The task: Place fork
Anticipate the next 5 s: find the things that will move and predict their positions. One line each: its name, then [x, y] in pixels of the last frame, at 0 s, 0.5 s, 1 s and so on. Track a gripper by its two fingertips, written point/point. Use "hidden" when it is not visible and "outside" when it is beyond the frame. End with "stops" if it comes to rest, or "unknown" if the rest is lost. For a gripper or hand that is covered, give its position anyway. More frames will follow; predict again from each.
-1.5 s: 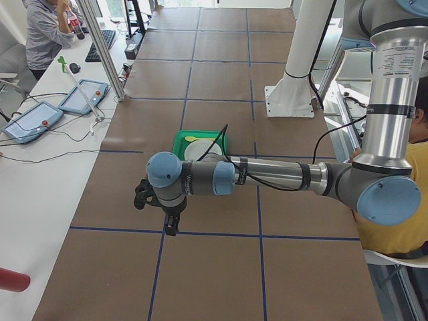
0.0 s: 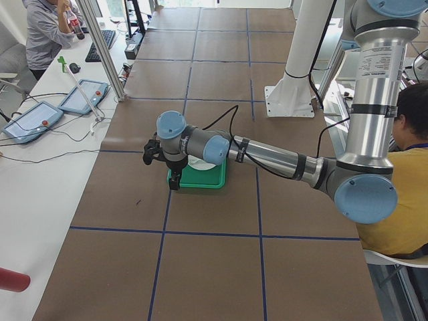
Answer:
pale green plastic fork: [203, 159] [203, 159] [203, 159] [203, 159] [203, 159] [203, 159] [203, 159] [201, 163] [198, 168] [194, 174] [194, 177]
black robot gripper: [174, 190]/[175, 186] [181, 182]/[182, 177] [189, 173]/[190, 169] [196, 165]/[197, 160] [199, 166]/[200, 160] [200, 164]/[200, 160] [200, 163]/[201, 160] [198, 166]/[198, 164] [194, 171]/[195, 169] [191, 177]/[191, 174] [191, 180]/[192, 177]

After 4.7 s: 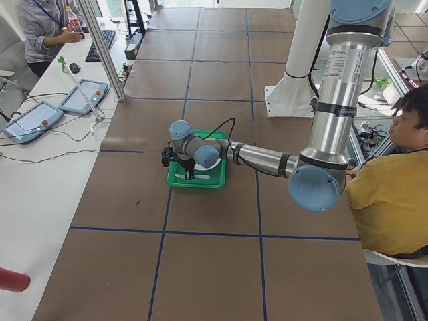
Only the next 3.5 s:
black robot gripper: [189, 179]/[190, 177] [192, 180]/[193, 177] [189, 181]/[190, 177] [185, 181]/[187, 177] [178, 200]/[180, 196] [170, 220]/[172, 216] [167, 233]/[169, 229] [169, 235]/[171, 231]

